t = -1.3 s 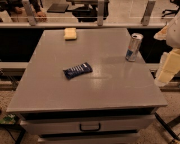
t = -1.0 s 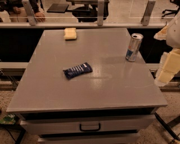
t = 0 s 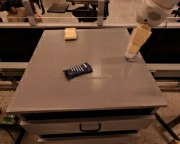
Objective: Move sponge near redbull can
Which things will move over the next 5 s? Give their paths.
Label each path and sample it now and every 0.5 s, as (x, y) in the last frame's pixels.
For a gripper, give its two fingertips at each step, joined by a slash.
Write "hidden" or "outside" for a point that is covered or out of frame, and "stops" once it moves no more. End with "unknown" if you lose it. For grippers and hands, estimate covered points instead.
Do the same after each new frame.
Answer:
robot gripper: (129, 56)/(133, 32) (110, 48)/(115, 28) (98, 43)/(103, 26) (89, 41)/(94, 24) (81, 38)/(86, 23) (74, 39)/(79, 25) (70, 39)/(75, 27) (67, 40)/(71, 28) (64, 41)/(69, 29) (64, 42)/(69, 30) (63, 40)/(67, 31)

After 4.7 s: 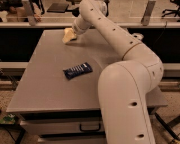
yellow sponge: (70, 34) (69, 34) (73, 34) (78, 33) (83, 33) (91, 36) (99, 40) (106, 43) (112, 44) (112, 47) (113, 50)
robot gripper: (64, 42)/(69, 30) (63, 39)/(66, 32) (66, 38)/(69, 32) (71, 38)/(74, 32) (77, 37)/(79, 32) (85, 41)/(87, 35) (93, 45)/(95, 39) (99, 48)/(101, 42) (104, 49)/(106, 43) (104, 49)/(107, 39) (103, 49)/(108, 35)

